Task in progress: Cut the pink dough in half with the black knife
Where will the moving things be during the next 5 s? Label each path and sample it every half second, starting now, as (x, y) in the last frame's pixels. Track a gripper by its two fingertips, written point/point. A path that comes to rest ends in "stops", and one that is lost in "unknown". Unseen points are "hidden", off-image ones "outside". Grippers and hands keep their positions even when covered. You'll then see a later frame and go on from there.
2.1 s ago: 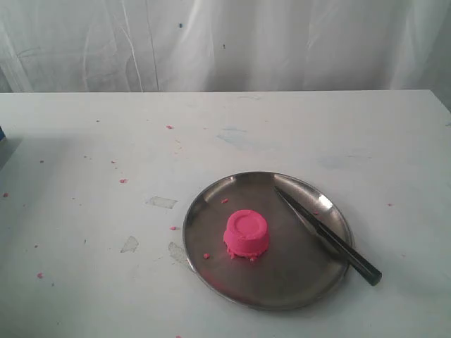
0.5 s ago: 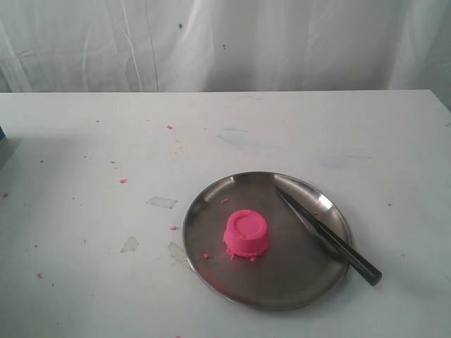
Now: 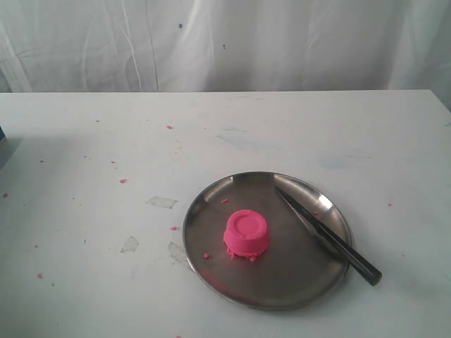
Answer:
right gripper: outside outside (376, 242)/(392, 217) (335, 241)/(349, 219) (340, 263)/(357, 247) (342, 261)/(355, 251) (343, 258)/(352, 251) (341, 254)/(349, 248) (339, 244)/(347, 237) (339, 246)/(346, 239) (340, 256)/(348, 250)

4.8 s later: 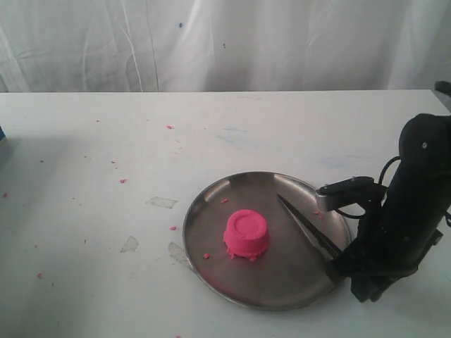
black knife: (328, 244) (326, 224) (324, 204) (322, 185) (320, 165) (315, 177) (302, 195) (288, 228) (286, 237) (286, 239) (287, 234)
left gripper: outside outside outside outside outside outside (22, 116)/(20, 108) (138, 178)/(137, 170) (203, 173)/(202, 167) (221, 172)/(220, 166) (243, 170)/(242, 165)
right gripper: (340, 263)/(348, 257) (340, 245)/(347, 239) (340, 229)/(348, 223) (345, 222)/(354, 213) (350, 215)/(360, 204) (339, 218)/(350, 207) (330, 232)/(341, 221) (323, 265)/(333, 254) (322, 272)/(331, 261) (321, 272)/(331, 261) (318, 266)/(327, 256)

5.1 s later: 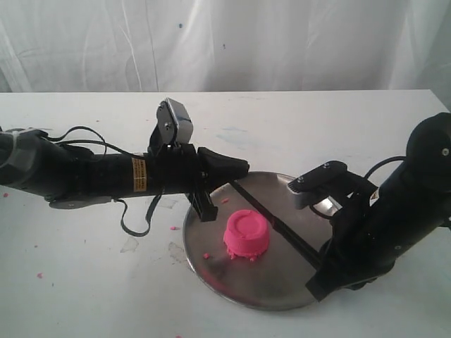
black knife: (287, 232) (283, 238) (283, 241) (282, 242) (281, 243) (281, 244) (280, 244) (279, 245) stops
left gripper: (248, 170)/(247, 165) (244, 187)/(244, 183) (242, 190)/(242, 185) (241, 192)/(241, 187) (239, 194)/(239, 190) (236, 196)/(236, 192) stops
right gripper: (317, 265)/(326, 254) (316, 265)/(325, 254) (318, 269)/(327, 258) (317, 270)/(325, 260) (315, 272)/(324, 262) (314, 272)/(323, 262) (313, 272)/(322, 262) (311, 274)/(320, 264) (310, 275)/(319, 265) stops

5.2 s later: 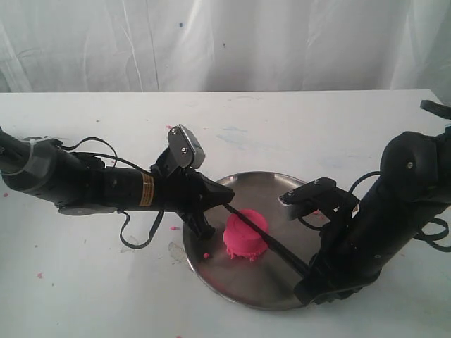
black knife: (276, 246) (276, 248) (275, 249) (274, 251) (274, 251) (274, 251) (274, 250) (274, 248) (274, 246) (277, 236) (279, 231)
pink dough, smaller half: (252, 228) (252, 228) (252, 228) (252, 228) (252, 228) (252, 228) (252, 226) (252, 225) (252, 223) (270, 209) (279, 201)
left gripper: (233, 196)/(233, 192) (233, 199)/(233, 195) (231, 205)/(232, 201) (231, 205)/(232, 201) (231, 205)/(232, 201) (231, 205)/(231, 200) (229, 203)/(229, 199) (227, 202)/(227, 198) (226, 201)/(226, 197) (214, 128)/(214, 123) (75, 51)/(75, 44)
right gripper: (307, 275)/(315, 265) (306, 274)/(314, 265) (305, 274)/(314, 265) (304, 275)/(312, 266) (304, 275)/(312, 266) (304, 275)/(312, 266) (303, 272)/(312, 263) (303, 271)/(311, 261) (303, 269)/(311, 260) (301, 259)/(309, 250) (300, 254)/(308, 246)

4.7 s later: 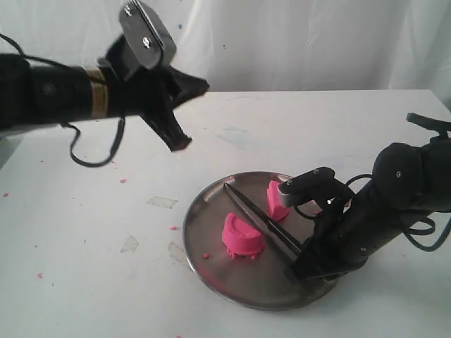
black knife: (278, 231) (280, 231) (287, 229) (280, 239) (276, 247) (282, 230) (305, 217) (317, 220) (303, 222) (297, 217) (297, 218)
pink dough, larger half: (242, 236) (242, 236) (242, 236) (238, 239) (234, 242) (230, 246) (227, 248) stops
pink dough, smaller half: (279, 201) (280, 201) (283, 201) (285, 201) (285, 201) (285, 201) (285, 201) (274, 206) (264, 211) stops
left gripper: (208, 89)/(207, 83) (31, 39)/(30, 31) outside outside outside outside outside outside outside outside outside
right gripper: (300, 254)/(308, 246) (302, 254)/(310, 246) (312, 254)/(320, 246) (311, 265)/(319, 257) (307, 272)/(316, 263) (310, 254)/(318, 246) (328, 239)/(336, 232) (338, 242)/(346, 235) (321, 242)/(329, 235) (312, 236)/(320, 229) (311, 237)/(319, 230)

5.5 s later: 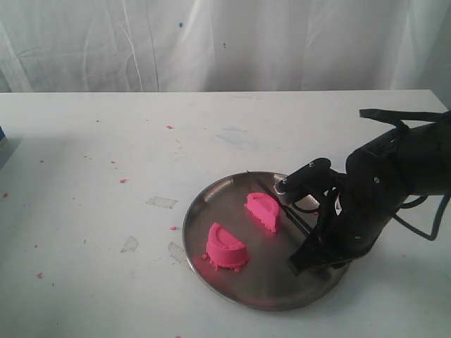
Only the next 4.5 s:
black knife: (296, 220) (299, 226) (302, 232) stops
right gripper: (310, 238)/(318, 231) (305, 232)/(321, 222) (300, 227)/(324, 213) outside outside outside outside outside outside outside

